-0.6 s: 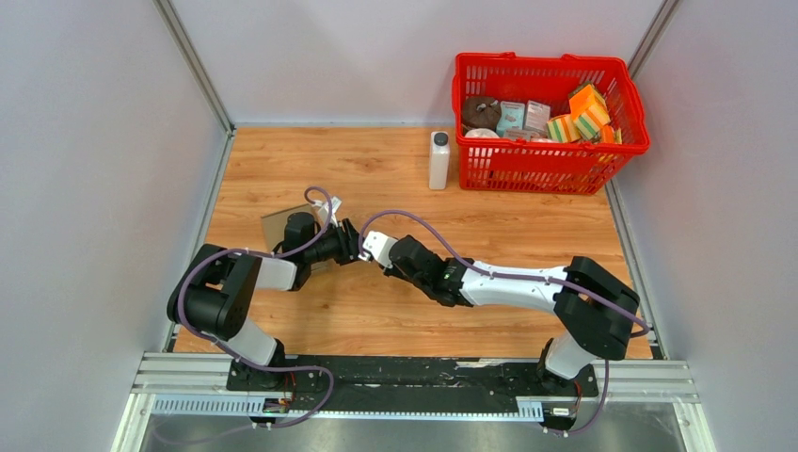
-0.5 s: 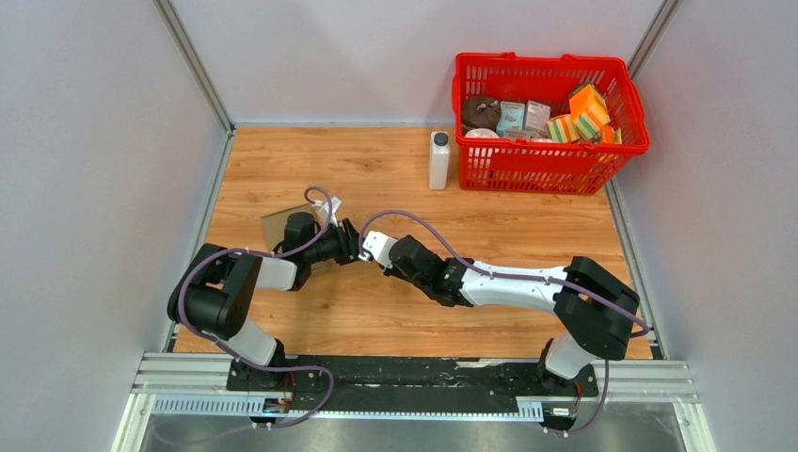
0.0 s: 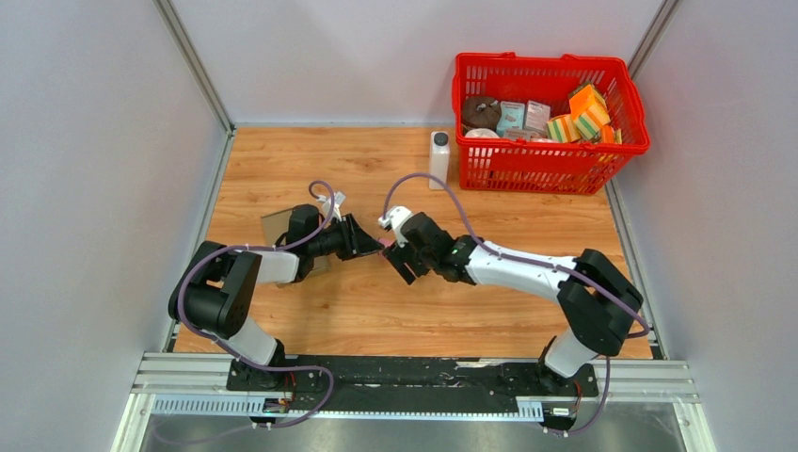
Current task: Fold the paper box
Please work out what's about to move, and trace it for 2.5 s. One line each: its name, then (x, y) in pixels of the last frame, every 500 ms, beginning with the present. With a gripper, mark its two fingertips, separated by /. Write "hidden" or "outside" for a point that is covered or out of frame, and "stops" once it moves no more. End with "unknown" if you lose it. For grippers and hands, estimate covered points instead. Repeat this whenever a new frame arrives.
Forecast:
robot's left gripper: (377, 249)/(383, 247) (381, 248)/(386, 247) (381, 248)/(386, 247) (374, 259)/(380, 258) (348, 253)/(359, 251) (322, 200)/(338, 205)
robot's right gripper: (401, 269)/(420, 250) (424, 264)/(441, 268) (423, 260)/(432, 263) (426, 272)/(428, 272) (435, 266)/(458, 266) (492, 216)/(532, 212)

